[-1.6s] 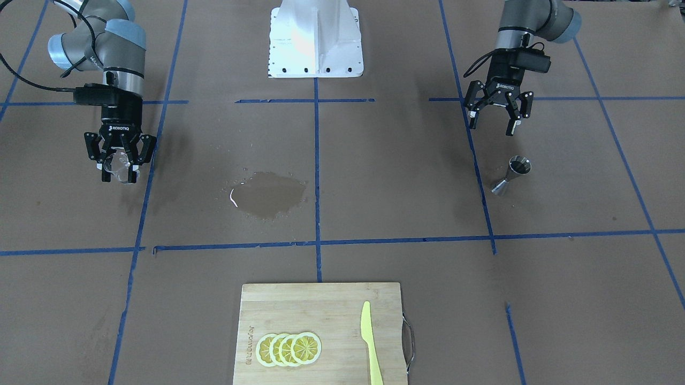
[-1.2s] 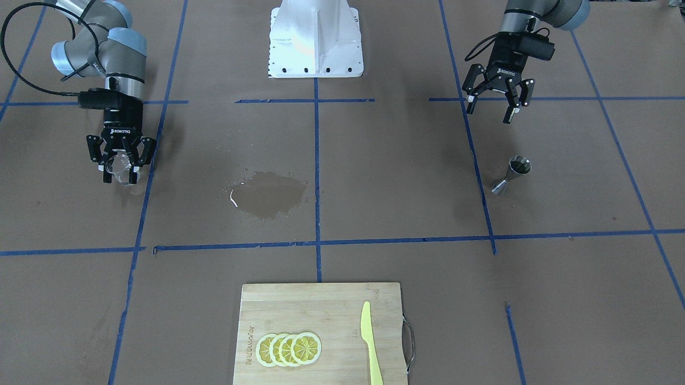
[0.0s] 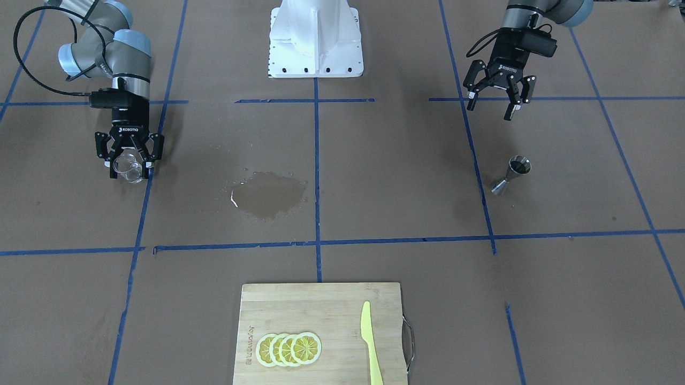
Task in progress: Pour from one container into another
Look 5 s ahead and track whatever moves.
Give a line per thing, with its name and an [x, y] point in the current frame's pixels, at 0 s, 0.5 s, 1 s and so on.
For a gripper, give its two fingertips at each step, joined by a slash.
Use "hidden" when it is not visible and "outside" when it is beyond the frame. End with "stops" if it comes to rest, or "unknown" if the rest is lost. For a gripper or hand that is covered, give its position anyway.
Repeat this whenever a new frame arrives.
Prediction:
robot's left gripper: [505, 121]/[471, 112] [505, 121]/[470, 111] [504, 121]/[470, 111] [492, 111]/[459, 99] [494, 99]/[459, 86] [518, 103]/[481, 91] [558, 109]/[517, 95] [623, 125]/[578, 111] outside/[650, 129] outside outside
robot's right gripper: [144, 179]/[115, 179] [147, 174]/[107, 174] [144, 161]/[104, 162] [141, 132]/[103, 137] [143, 102]/[105, 107] [125, 95]/[85, 97] [89, 110]/[40, 112] [57, 114]/[2, 120] [3, 118]/outside outside outside

